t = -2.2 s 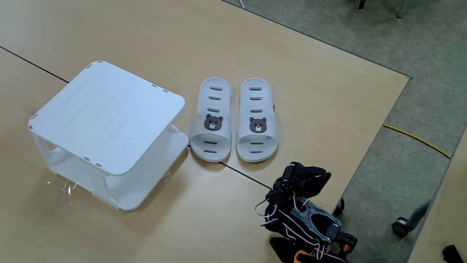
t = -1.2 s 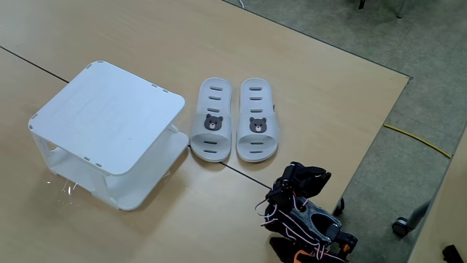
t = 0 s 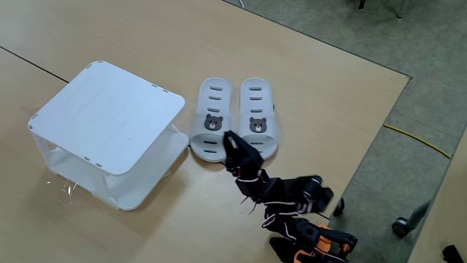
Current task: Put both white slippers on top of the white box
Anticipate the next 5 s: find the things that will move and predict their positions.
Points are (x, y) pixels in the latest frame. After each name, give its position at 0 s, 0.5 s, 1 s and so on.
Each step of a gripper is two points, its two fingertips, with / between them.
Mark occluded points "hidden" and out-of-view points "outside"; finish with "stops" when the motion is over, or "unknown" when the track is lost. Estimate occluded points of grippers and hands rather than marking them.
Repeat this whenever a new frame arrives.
white slipper with bear face: (212, 120) (212, 120) (212, 120) (209, 116) (207, 113) (207, 109) (207, 106) (207, 81) (209, 41) (136, 92) (88, 120)
black robot gripper: (230, 131)/(225, 133) (205, 144)/(203, 150) (206, 147)/(203, 157) (208, 130)/(205, 144) (211, 113)/(207, 131) (211, 101)/(208, 123) (209, 97)/(208, 115) (212, 75)/(211, 89) (217, 37)/(217, 52) (148, 85)/(154, 98) (102, 112)/(111, 125)

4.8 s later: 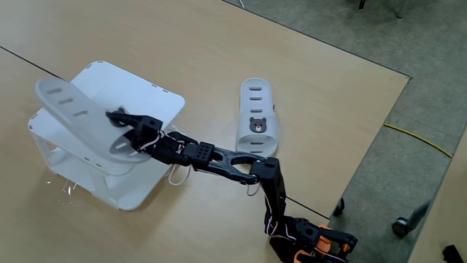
white slipper with bear face: (93, 122) (81, 118) (86, 116) (87, 122) (91, 130) stops
black robot gripper: (107, 113)/(116, 126) (94, 110)/(104, 123) (97, 109)/(106, 122) (99, 113)/(107, 131) (110, 118)/(115, 142) (141, 122)/(141, 139) (190, 126)/(188, 135) (229, 134)/(227, 139) (255, 138)/(253, 148) (257, 128)/(253, 142) (260, 121)/(255, 136)

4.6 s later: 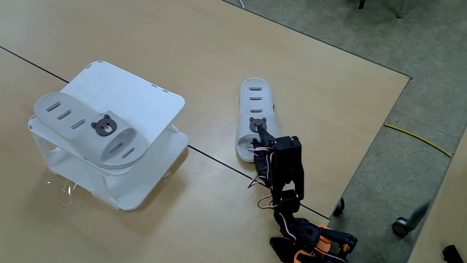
white slipper with bear face: (257, 121) (256, 119) (256, 118) (252, 84) (236, 34) (150, 68) (140, 79) (131, 90) (128, 95) stops
black robot gripper: (258, 126)/(253, 140) (260, 120)/(256, 135) (262, 113)/(259, 129) (260, 75)/(258, 89) (247, 29)/(246, 45) (168, 60)/(171, 76) (154, 68)/(159, 88) (140, 77)/(148, 99) (145, 84)/(150, 103) (162, 89)/(162, 103) (209, 82)/(204, 85)

